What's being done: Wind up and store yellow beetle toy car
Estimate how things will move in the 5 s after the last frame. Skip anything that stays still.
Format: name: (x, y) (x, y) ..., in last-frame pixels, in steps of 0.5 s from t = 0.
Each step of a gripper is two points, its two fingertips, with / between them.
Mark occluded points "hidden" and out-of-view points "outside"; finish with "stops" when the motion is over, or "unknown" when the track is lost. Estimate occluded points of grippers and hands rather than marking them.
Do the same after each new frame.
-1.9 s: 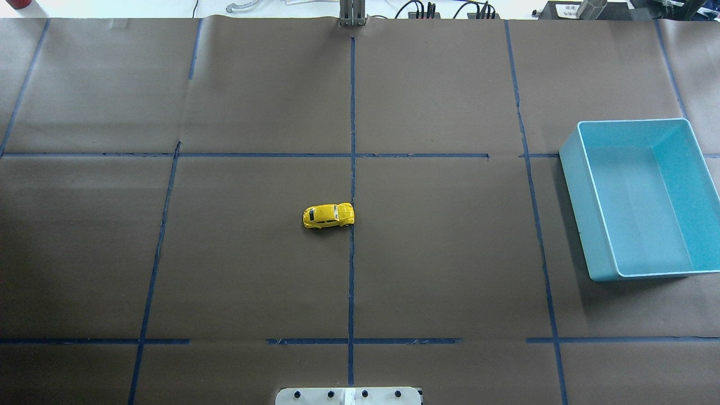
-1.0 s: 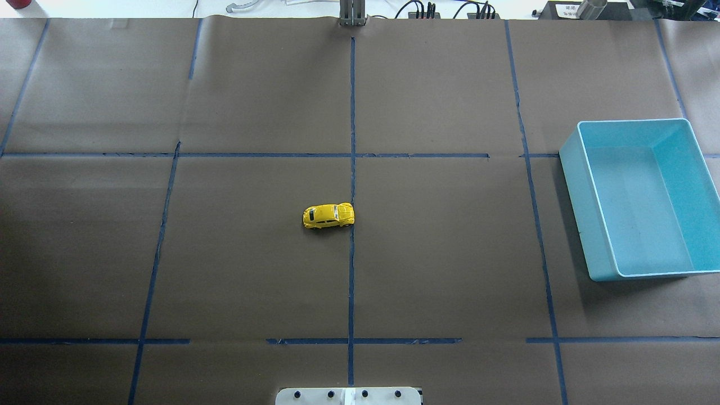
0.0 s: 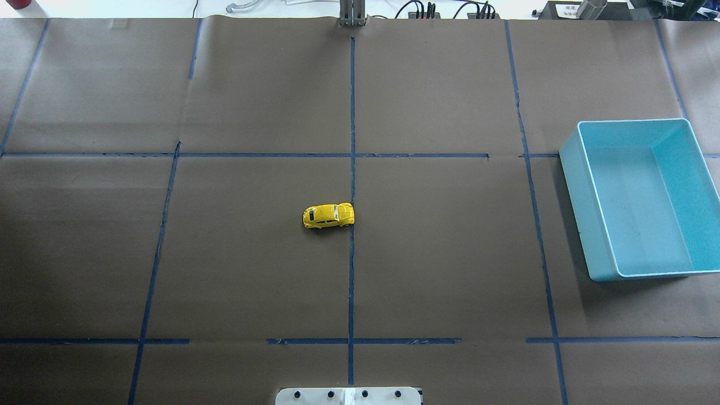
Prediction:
robot's left gripper: outside outside outside (44, 135)/(72, 157) (156, 155)/(174, 183) (248, 188)/(261, 224) (332, 181)/(345, 219) (364, 189)/(365, 231) (350, 186)/(345, 226) (343, 186)/(338, 225) (344, 189)/(340, 226)

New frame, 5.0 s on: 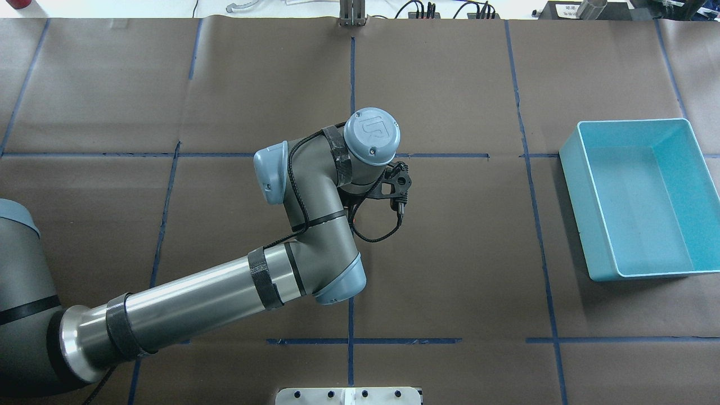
yellow beetle toy car: hidden hidden hidden (358, 214) (368, 213) (372, 212) (371, 211) (367, 212) (364, 212) (361, 211) (355, 210)
robot's left gripper: (344, 189)/(340, 227) (343, 198)/(341, 235) (347, 212)/(346, 232) (368, 208)/(366, 228) (386, 204)/(386, 225) (387, 204)/(387, 225) (385, 203)/(384, 224) (382, 203)/(380, 224) (381, 204)/(379, 225) (377, 205)/(375, 225) (372, 204)/(370, 224)

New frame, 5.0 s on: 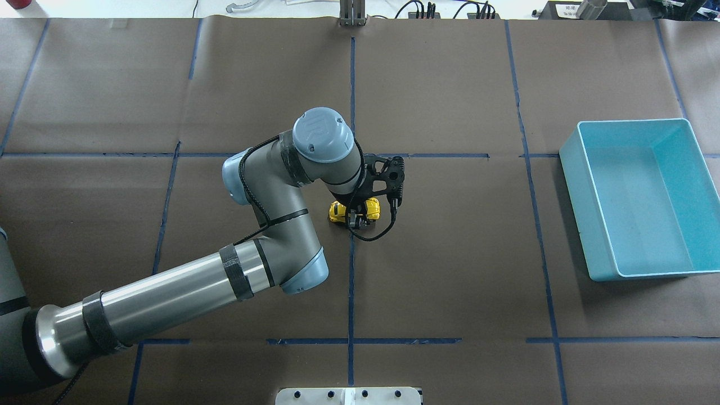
yellow beetle toy car: (354, 210) (346, 209) (339, 210) (333, 210) (324, 211) (312, 212) (300, 213) (289, 214) (281, 215) (273, 217) (304, 220)
robot's left gripper: (372, 204)/(370, 224) (363, 203)/(361, 223) (357, 204)/(355, 224) (351, 204)/(349, 224) (344, 206)/(341, 226) (334, 204)/(331, 224) (321, 207)/(318, 227) (307, 209)/(303, 228) (298, 210)/(294, 229) (294, 211)/(289, 231) (289, 213)/(284, 232)

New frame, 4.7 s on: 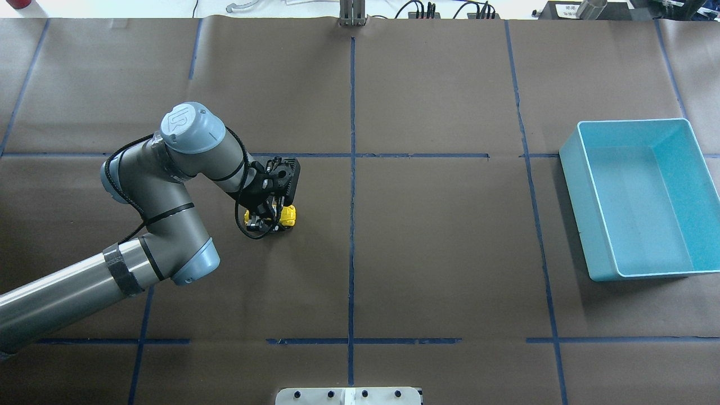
yellow beetle toy car: (270, 217) (322, 221) (374, 225) (448, 229) (542, 233) (551, 234) stops
robot's left gripper: (292, 212)/(287, 231) (288, 213)/(283, 234) (289, 205)/(279, 241) (288, 205)/(279, 241) (281, 192)/(271, 228) (237, 164)/(235, 198) (174, 136)/(183, 166) (84, 125)/(102, 151) outside outside outside
robot's right gripper: outside outside outside outside outside outside (715, 127)/outside (624, 161)/(655, 130) (579, 184)/(596, 142) (548, 216)/(552, 173) (554, 243)/(551, 200)

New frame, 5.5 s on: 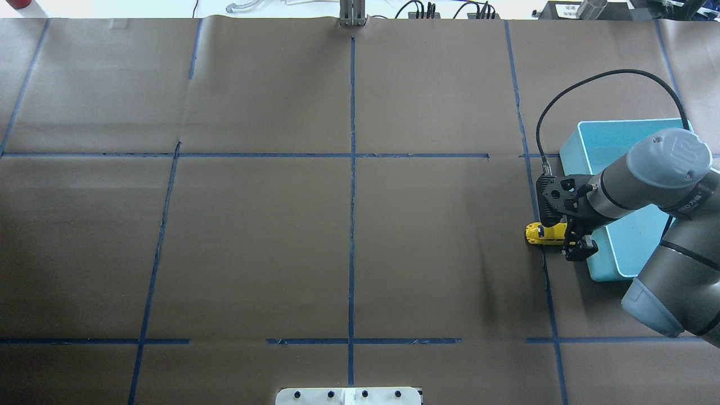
yellow beetle toy car: (551, 234) (551, 234) (551, 234) (549, 232) (540, 223) (532, 214) (564, 191) (632, 185) (669, 186) (657, 196) (646, 210)
robot's right gripper: (558, 249)/(552, 208) (556, 252)/(550, 212) (555, 254)/(549, 215) (555, 256)/(549, 217) (547, 246)/(544, 227) (528, 228)/(526, 208) (567, 202)/(563, 180) (654, 192)/(647, 170) (673, 194)/(667, 173) (657, 206)/(652, 186) (649, 219)/(644, 200)

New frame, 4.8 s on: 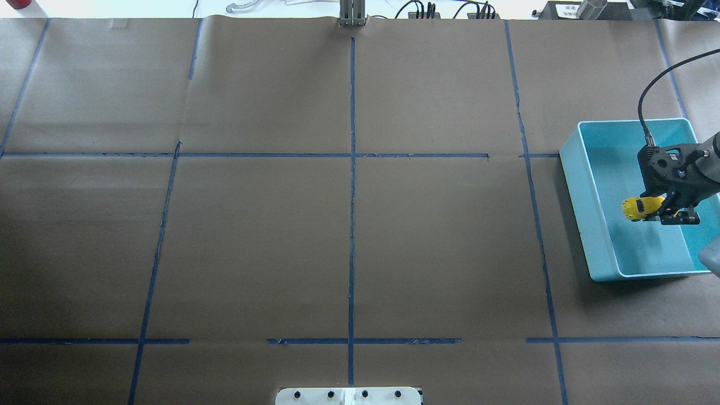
yellow beetle toy car: (649, 208) (638, 213) (629, 215) stops
robot's right gripper: (651, 216)/(646, 197) (641, 223)/(636, 204) (630, 223)/(625, 204) (635, 230)/(625, 192) (650, 216)/(642, 176) (719, 191)/outside outside outside outside outside outside

